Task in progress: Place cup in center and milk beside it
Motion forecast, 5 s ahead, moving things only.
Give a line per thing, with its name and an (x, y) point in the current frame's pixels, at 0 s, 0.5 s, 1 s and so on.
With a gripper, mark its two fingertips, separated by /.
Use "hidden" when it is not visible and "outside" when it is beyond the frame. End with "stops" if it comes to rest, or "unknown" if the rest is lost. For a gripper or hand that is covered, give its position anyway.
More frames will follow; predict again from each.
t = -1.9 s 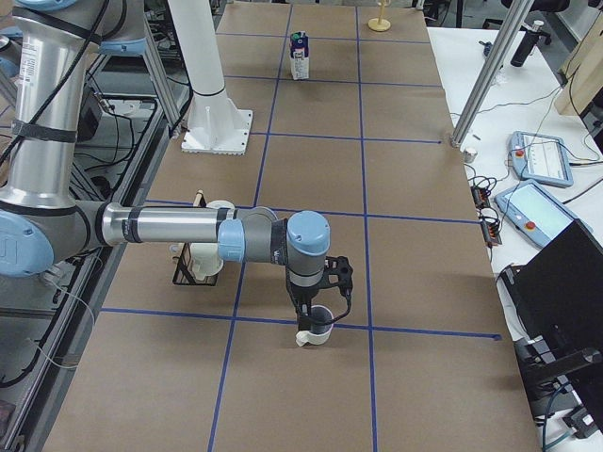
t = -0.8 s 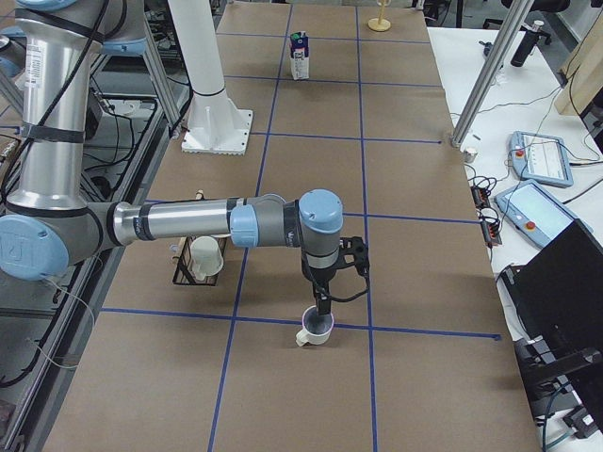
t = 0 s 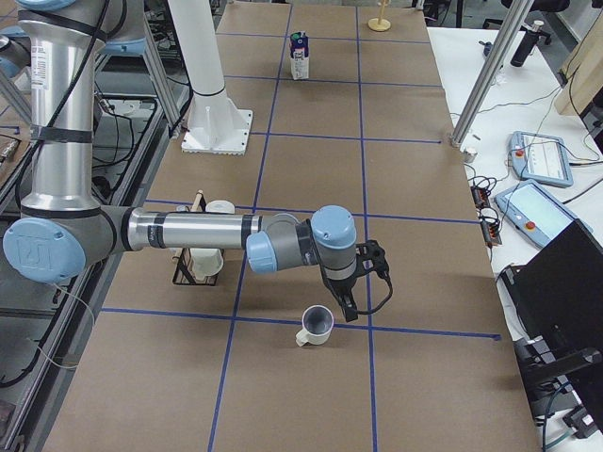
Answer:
white mug with gray interior: (317, 326) (317, 326) (317, 326) (321, 318) (336, 291) (352, 240) (362, 165) (348, 138) (332, 128) (324, 125) (323, 128)
robot's right gripper: (338, 284)/(349, 315) (321, 312)/(332, 344) (315, 321)/(322, 343) (314, 325)/(320, 342) (326, 319)/(327, 320) (361, 245)/(362, 247) (366, 166)/(367, 167) (351, 139)/(351, 140) (330, 124)/(330, 124) (322, 125)/(322, 125) (324, 120)/(322, 125)

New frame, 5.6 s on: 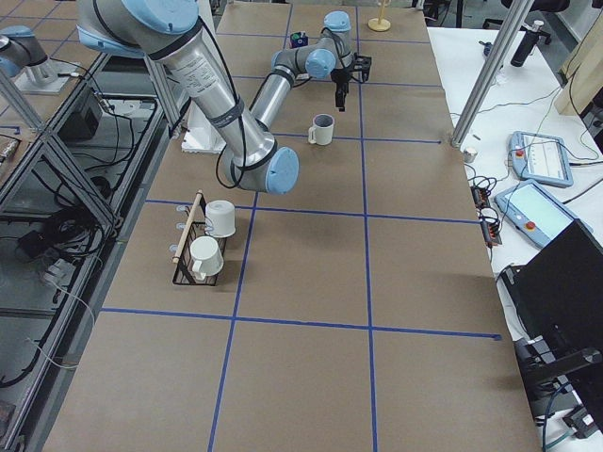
blue and white milk carton: (300, 56) (300, 56) (300, 56) (300, 56) (300, 56) (300, 56) (300, 56) (298, 56) (297, 56) (302, 62) (310, 73)
robot's left gripper: outside outside outside (337, 9)/(333, 12) (321, 16)/(319, 24) (307, 33)/(306, 43) (301, 33)/(301, 43) (298, 36)/(297, 47) (296, 43)/(295, 49) (298, 38)/(297, 43) (306, 42)/(305, 47)
robot's right gripper: (345, 95)/(342, 112) (373, 113)/(376, 132) (390, 179)/(401, 202) (357, 263)/(367, 293) (321, 304)/(329, 339) (310, 312)/(316, 348) stops

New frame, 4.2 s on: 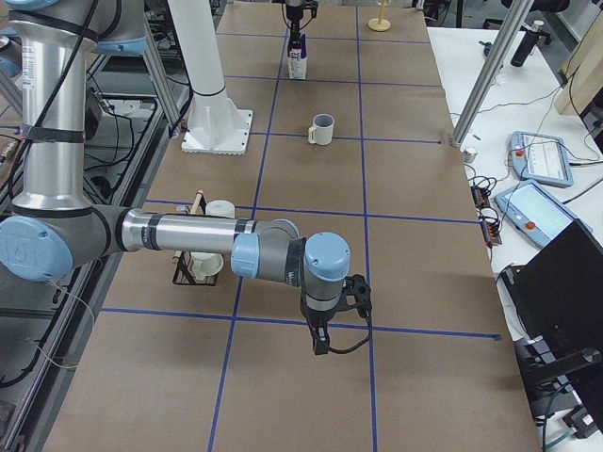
blue and white milk carton: (297, 56) (305, 67) (314, 78) (321, 88) (325, 98) (329, 106) stops
robot's left gripper: (297, 42)/(296, 48) (300, 38)/(299, 43) (312, 51)/(312, 56) (326, 74)/(326, 80) (331, 89)/(331, 94) (333, 80)/(333, 92) (351, 37)/(347, 49) (356, 3)/(349, 14) (339, 4)/(335, 13) outside outside
robot's right gripper: (312, 312)/(318, 347) (312, 313)/(318, 348) (309, 317)/(314, 353) stops

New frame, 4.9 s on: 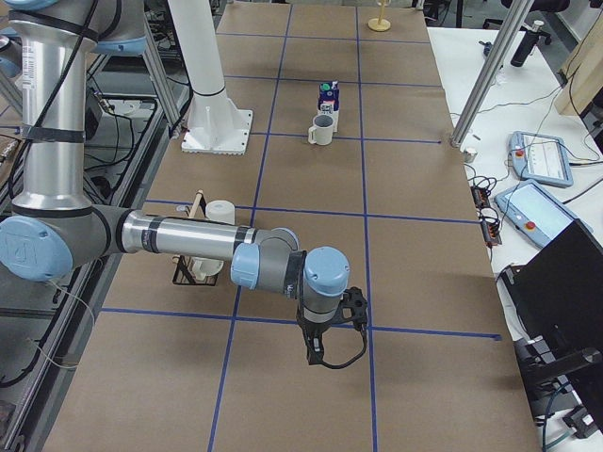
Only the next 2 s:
robot's right gripper: (307, 320)/(311, 356) (309, 318)/(313, 354) (304, 319)/(309, 354) (305, 314)/(309, 349) (310, 307)/(312, 342)

